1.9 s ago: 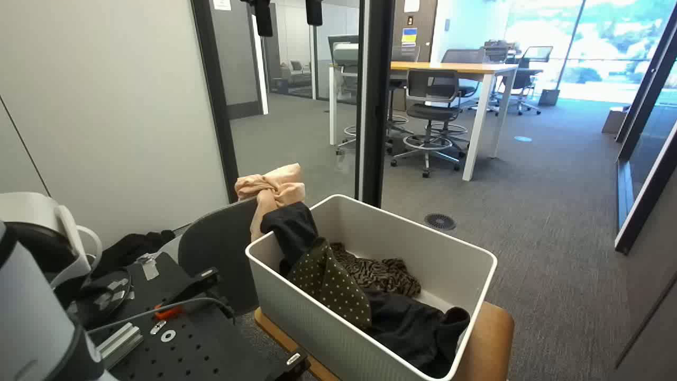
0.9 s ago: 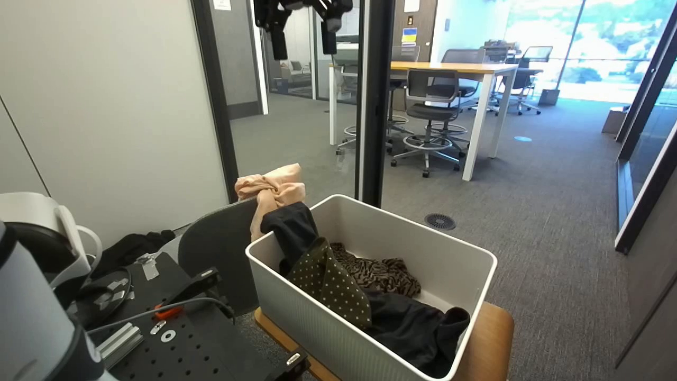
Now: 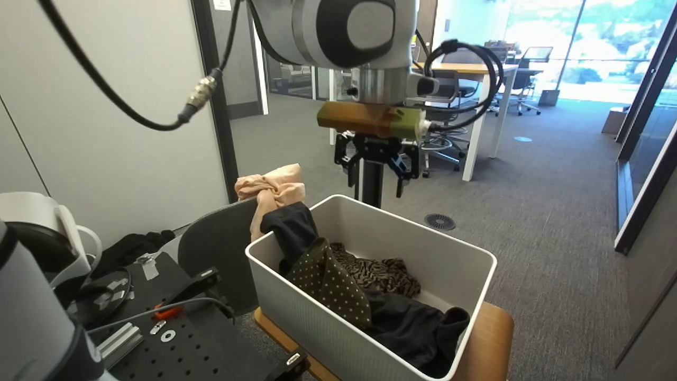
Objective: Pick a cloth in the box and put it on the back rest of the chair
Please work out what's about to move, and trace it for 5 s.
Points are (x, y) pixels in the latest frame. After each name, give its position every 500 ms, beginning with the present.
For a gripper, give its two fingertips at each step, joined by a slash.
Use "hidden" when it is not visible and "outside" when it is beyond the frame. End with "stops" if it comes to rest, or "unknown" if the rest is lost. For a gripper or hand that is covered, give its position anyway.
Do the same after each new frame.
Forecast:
brown animal-print cloth: (376, 273) (376, 273) (376, 273) (376, 273) (376, 273) (376, 273) (376, 274) (375, 274) (366, 268) (341, 248) (321, 202)
gripper: (398, 194)/(354, 186) (401, 231)/(363, 218) (401, 262)/(364, 247) (398, 279)/(361, 263) (397, 283)/(361, 267) (398, 283)/(362, 267) (389, 284)/(369, 274) (381, 280)/(376, 278) (358, 264)/(354, 261) (328, 222)/(325, 218) (312, 175)/(308, 172)

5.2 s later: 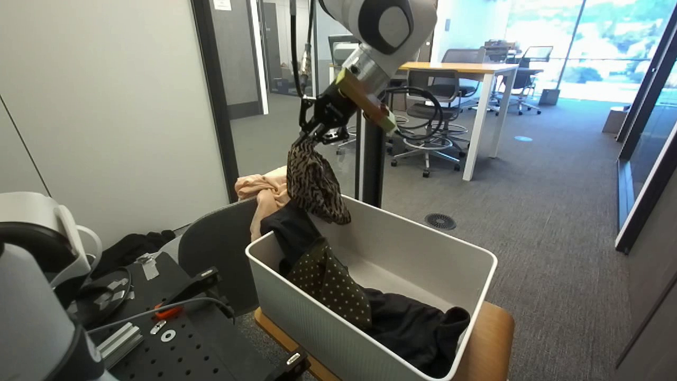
brown animal-print cloth: (314, 183) (279, 129) (276, 112) (278, 122) (277, 137) (282, 153) (286, 171) (286, 179) stops
gripper: (302, 152)/(297, 149) (283, 95)/(278, 92) (280, 77)/(276, 74) (276, 88)/(272, 86) (275, 100)/(272, 97) (279, 120)/(276, 118) (282, 145)/(280, 143) (284, 163)/(281, 161) (285, 164)/(281, 161) (296, 161)/(279, 152) (306, 157)/(285, 145)

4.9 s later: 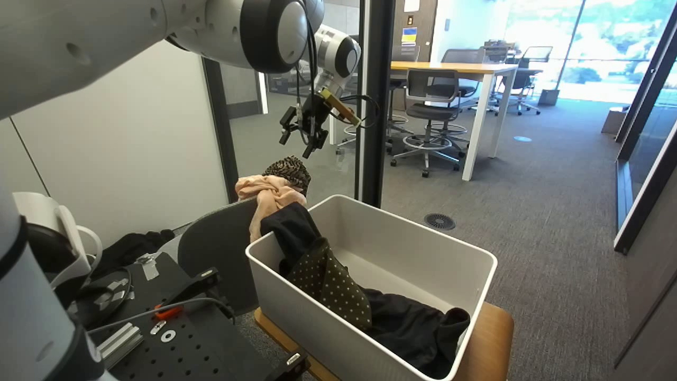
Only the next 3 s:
gripper: (305, 158)/(283, 146) (323, 136)/(297, 123) (335, 106)/(302, 94) (328, 85)/(291, 74) (311, 76)/(270, 63) (280, 83)/(233, 71) (287, 99)/(238, 89)

